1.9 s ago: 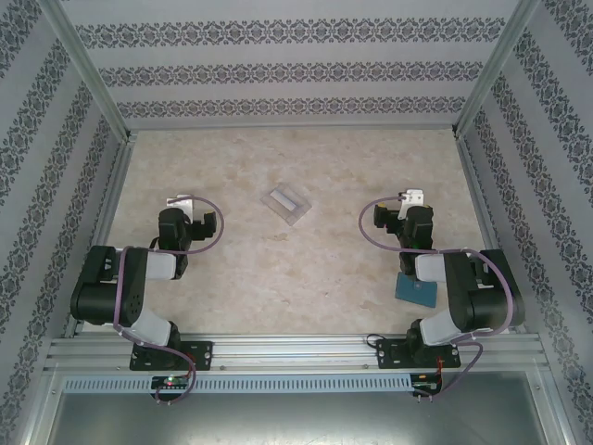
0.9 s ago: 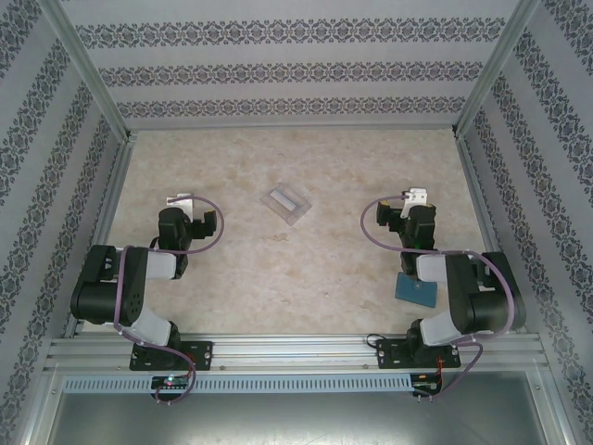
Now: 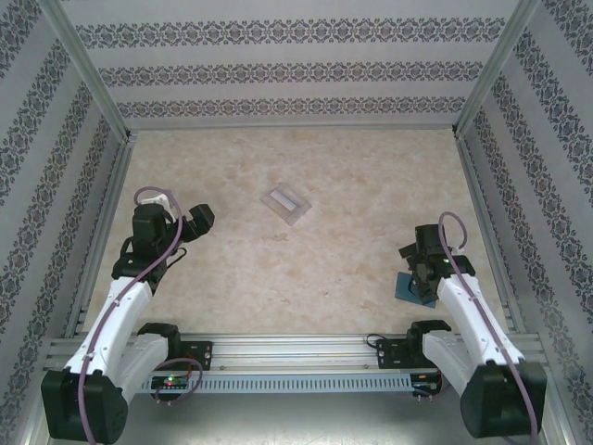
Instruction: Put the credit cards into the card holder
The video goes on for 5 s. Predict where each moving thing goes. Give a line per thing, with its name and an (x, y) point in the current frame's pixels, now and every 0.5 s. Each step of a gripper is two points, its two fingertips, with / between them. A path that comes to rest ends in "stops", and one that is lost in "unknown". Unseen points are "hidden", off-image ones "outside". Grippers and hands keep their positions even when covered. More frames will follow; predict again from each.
teal card holder: (416, 290) (362, 252) (342, 244) (335, 242) (336, 245) hidden hidden hidden (302, 251) (300, 250) (292, 249)
robot's left gripper: (180, 222)/(208, 210) (184, 228)/(212, 217) (205, 234)/(232, 227) (220, 234)/(247, 230) (226, 234)/(252, 229) (234, 234)/(259, 232) (233, 233)/(258, 231) (235, 240)/(259, 238) (241, 248)/(264, 243) (248, 252)/(266, 247) (263, 256)/(277, 251)
robot's right gripper: (410, 257)/(424, 288) (343, 235)/(366, 256) (335, 227)/(357, 243) (325, 237)/(345, 248) (345, 256)/(370, 257) (334, 245)/(359, 246) (278, 274)/(303, 276) (325, 245)/(348, 249) (289, 267)/(308, 269) (304, 246)/(323, 245) (299, 256)/(312, 256)

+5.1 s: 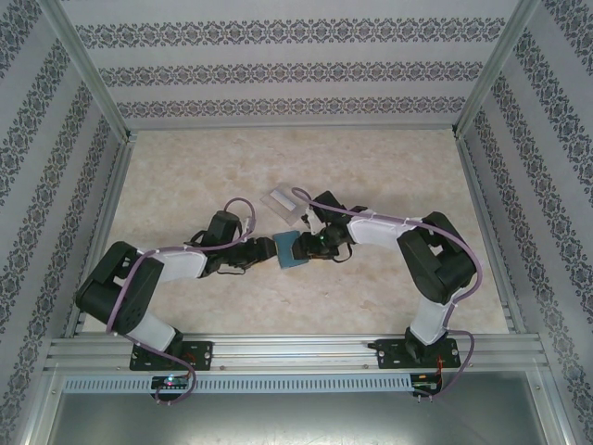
robot's left gripper: (266, 257)/(278, 252) (270, 250)/(279, 246) (270, 247)/(279, 244) (276, 246)/(278, 245) (278, 243)/(279, 243) (276, 241)/(276, 240) (276, 243)/(276, 243) (273, 245)/(274, 245) stops
robot's right gripper: (296, 257)/(309, 257) (293, 262)/(304, 263) (294, 254)/(305, 255) (294, 252)/(302, 254) (293, 252)/(302, 254) (280, 246)/(294, 246) (289, 243)/(296, 243) (306, 249)/(307, 249) (281, 239)/(291, 240) (287, 251)/(296, 251) (296, 250)/(297, 250)

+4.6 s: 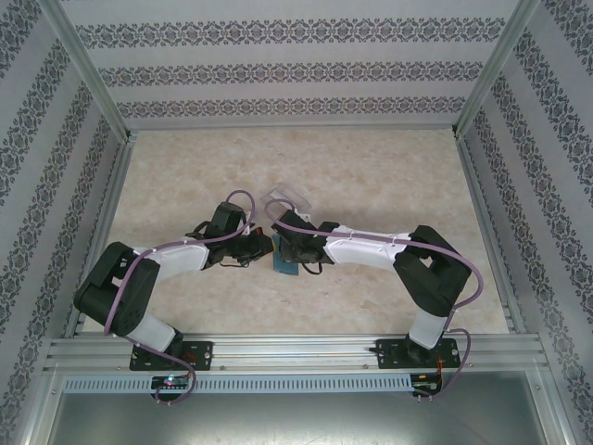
robot's right gripper: (289, 250)/(295, 250) (301, 251)/(301, 251) (316, 248)/(316, 248) (297, 240)/(297, 240) (287, 236)/(287, 236) (287, 238)/(287, 238) (285, 240)/(285, 240) (284, 240)/(284, 240) (280, 237)/(280, 237) (295, 241)/(296, 241) (293, 241)/(309, 240)

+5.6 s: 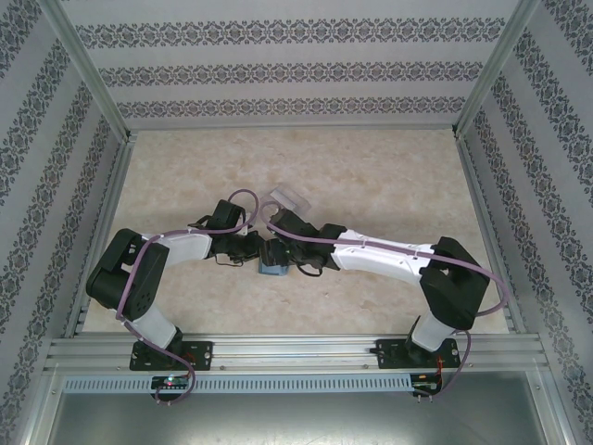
clear plastic card stand: (286, 203) (286, 203) (286, 203) (286, 203) (286, 203) (286, 203) (291, 199) (297, 195) (307, 195) (318, 200) (318, 204)
robot's left gripper: (264, 253)/(267, 252) (259, 254)/(267, 251) (250, 253)/(262, 250) (249, 254)/(262, 252) (244, 251)/(260, 248) (234, 252)/(251, 247) (226, 248)/(243, 241) (224, 250)/(242, 243) stops
robot's right gripper: (268, 253)/(284, 251) (301, 256)/(318, 256) (304, 257)/(320, 255) (299, 247)/(320, 245) (292, 206)/(316, 196) (280, 200)/(300, 185) (285, 201)/(302, 188) (300, 191)/(311, 184) (306, 189)/(316, 185) (313, 196)/(320, 196) (311, 190)/(327, 189)

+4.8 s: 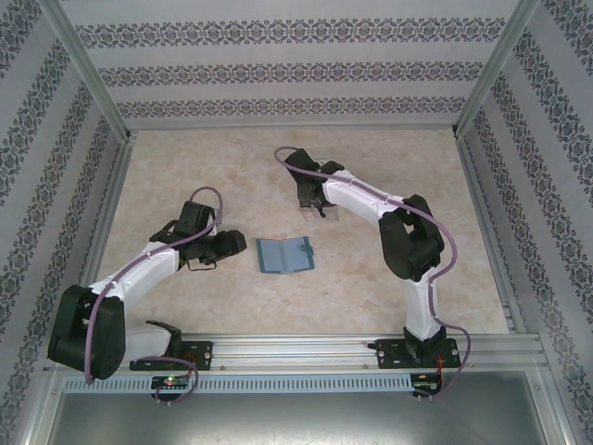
clear plastic card stand: (318, 204) (318, 203) (318, 203) (318, 203) (324, 202) (332, 199) stops
orange credit card: hidden hidden hidden hidden hidden hidden hidden (297, 240) (288, 248) (284, 255) (281, 257)
robot's left gripper: (226, 252)/(244, 246) (225, 254)/(242, 248) (223, 253)/(241, 247) (222, 253)/(240, 247) (221, 253)/(239, 247) (219, 251)/(238, 246) (223, 250)/(241, 245) (234, 249)/(249, 243) (248, 254)/(256, 251) (251, 259)/(253, 259) (252, 258)/(253, 258)
robot's right gripper: (312, 198)/(326, 198) (312, 191)/(329, 188) (306, 191)/(325, 188) (311, 198)/(330, 193) (319, 195)/(335, 190) (327, 192)/(330, 191) (327, 185)/(327, 185) (305, 224)/(306, 224) (295, 248)/(295, 248) (290, 251)/(291, 251) (287, 254)/(287, 254)

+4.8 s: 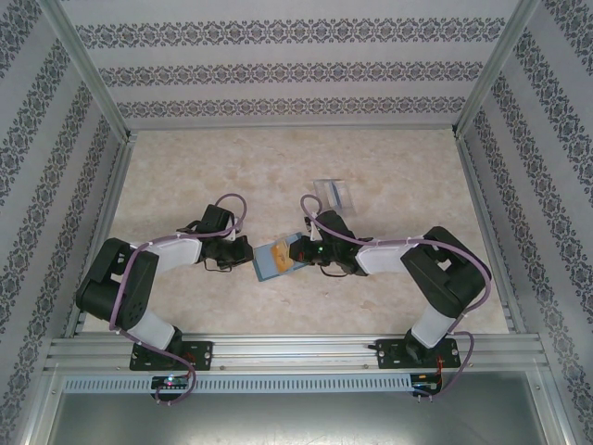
orange credit card: (282, 256) (279, 258) (270, 261) (268, 262) stops
robot's left gripper: (252, 258)/(253, 258) (252, 258)/(252, 258) (252, 258)/(253, 257) (252, 258)/(252, 258) (252, 257)/(252, 257) (250, 256)/(251, 256) (249, 255)/(249, 255) (248, 255)/(249, 255) (248, 255)/(248, 255) (247, 255)/(249, 254) (231, 246)/(240, 241)
robot's right gripper: (289, 253)/(289, 253) (287, 255)/(287, 255) (277, 259)/(277, 259) (275, 260)/(276, 260) (273, 261)/(279, 262) (284, 259)/(297, 260) (292, 266)/(303, 266) (290, 265)/(300, 265) (285, 263)/(296, 263) (268, 259)/(277, 260) (260, 266)/(269, 266)

